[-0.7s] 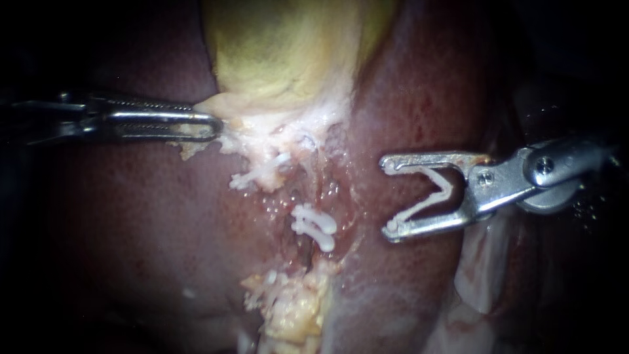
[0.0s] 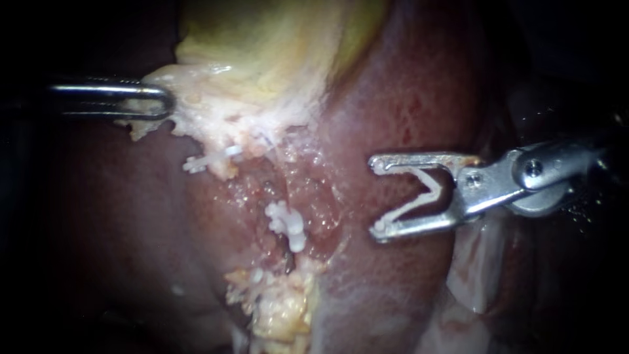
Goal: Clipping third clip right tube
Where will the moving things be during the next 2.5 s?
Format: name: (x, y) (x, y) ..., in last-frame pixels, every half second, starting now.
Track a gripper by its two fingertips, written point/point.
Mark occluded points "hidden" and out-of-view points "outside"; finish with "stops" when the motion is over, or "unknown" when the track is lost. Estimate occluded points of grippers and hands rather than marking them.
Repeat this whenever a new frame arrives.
white V-shaped surgical clip: (411, 193) (358, 194) (319, 189) (292, 182) (279, 183) (276, 189)
right gripper: (371, 162)/(372, 234) (324, 168)/(316, 228) (287, 167)/(280, 220) (260, 163)/(250, 210) (244, 165)/(235, 211) (237, 170)/(230, 215)

